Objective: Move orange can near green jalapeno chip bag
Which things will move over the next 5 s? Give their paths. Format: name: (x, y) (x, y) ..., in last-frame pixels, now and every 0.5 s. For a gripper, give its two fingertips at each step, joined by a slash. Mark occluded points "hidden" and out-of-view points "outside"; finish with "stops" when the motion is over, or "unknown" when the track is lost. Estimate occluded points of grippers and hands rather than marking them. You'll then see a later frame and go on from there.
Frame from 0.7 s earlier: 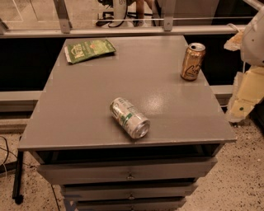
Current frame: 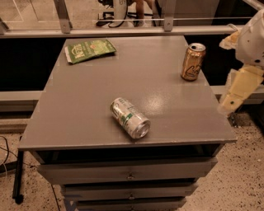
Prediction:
orange can: (193, 62) (193, 62) (193, 62) (193, 62) (193, 62) (192, 61) (186, 59) (183, 49) (171, 44) (154, 44) (141, 46)
robot gripper: (222, 113)/(221, 103) (210, 92)/(212, 83) (204, 77)/(207, 70) (195, 73)/(200, 66) (190, 69)/(197, 62) (187, 66)/(195, 58) (181, 63)/(189, 56) (178, 52)/(185, 45) (166, 48)/(173, 41) (148, 48)/(157, 41) (134, 51)/(142, 43)

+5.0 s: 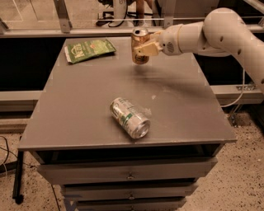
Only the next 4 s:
orange can: (141, 46) (134, 40) (128, 40) (124, 43) (122, 44) stops
robot gripper: (134, 51)/(142, 43) (128, 45)/(135, 38) (123, 45)/(130, 38) (118, 46)/(125, 40) (116, 47)/(123, 41) (116, 47)/(123, 40) (115, 48)/(123, 37) (126, 47)/(133, 38) (137, 46)/(144, 40)

